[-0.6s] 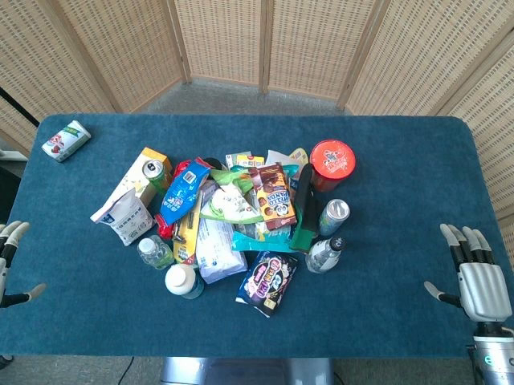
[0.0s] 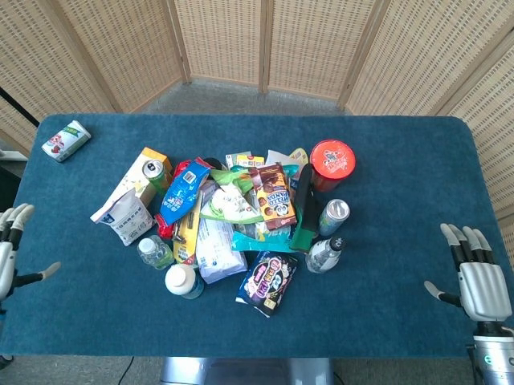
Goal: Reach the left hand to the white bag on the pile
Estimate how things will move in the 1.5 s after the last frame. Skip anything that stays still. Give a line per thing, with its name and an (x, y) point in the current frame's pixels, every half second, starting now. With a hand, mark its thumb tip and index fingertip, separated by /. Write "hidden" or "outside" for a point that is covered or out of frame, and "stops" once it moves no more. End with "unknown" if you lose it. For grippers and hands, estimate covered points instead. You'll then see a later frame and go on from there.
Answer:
white bag with blue print: (126, 217) (126, 217) (136, 218) (129, 214)
left robot hand: (59, 264)/(33, 206) (116, 239)/(93, 187) (141, 231)/(125, 197) (138, 224)/(124, 201)

